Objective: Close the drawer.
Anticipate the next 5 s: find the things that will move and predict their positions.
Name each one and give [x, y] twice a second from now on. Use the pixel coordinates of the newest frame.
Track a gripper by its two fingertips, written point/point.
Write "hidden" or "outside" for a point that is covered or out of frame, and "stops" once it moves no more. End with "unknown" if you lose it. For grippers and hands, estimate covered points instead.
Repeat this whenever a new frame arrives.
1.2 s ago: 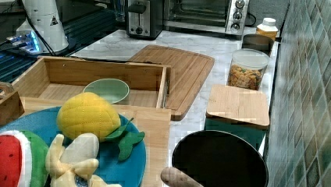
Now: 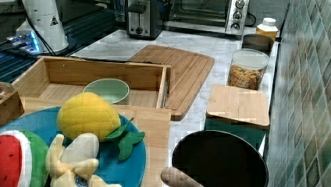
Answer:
wooden drawer: [93, 87] [93, 87] [93, 87] [93, 87] [93, 87] [92, 88] [92, 89] [88, 96] [81, 107] [77, 115] [72, 122]
robot gripper: outside [146, 27]/[146, 25] [141, 34]/[142, 32] [135, 44]/[136, 42] [128, 52]/[130, 50] [121, 59]/[123, 57] [114, 66]/[116, 64] [109, 76]/[110, 74] [104, 88]/[107, 86] [101, 95]/[103, 92] [97, 102]/[99, 99]

